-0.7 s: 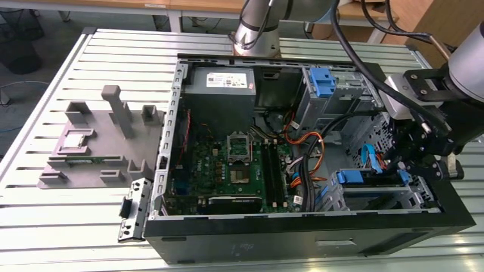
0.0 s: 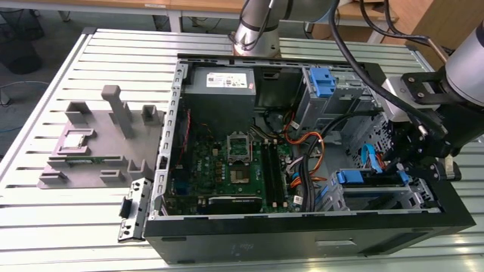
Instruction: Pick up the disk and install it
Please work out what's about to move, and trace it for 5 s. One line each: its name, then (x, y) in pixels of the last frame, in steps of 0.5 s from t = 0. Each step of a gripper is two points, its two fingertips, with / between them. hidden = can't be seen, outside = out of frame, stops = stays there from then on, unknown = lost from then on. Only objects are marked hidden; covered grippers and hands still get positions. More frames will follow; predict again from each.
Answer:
gripper: (390, 161)/(394, 170) (390, 161)/(394, 170) (390, 161)/(394, 170) (390, 161)/(394, 170) (393, 158)/(397, 167) (396, 155)/(400, 164) (396, 154)/(401, 163) (394, 155)/(398, 164) (391, 155)/(395, 164) (391, 154)/(395, 163) (394, 151)/(398, 160)

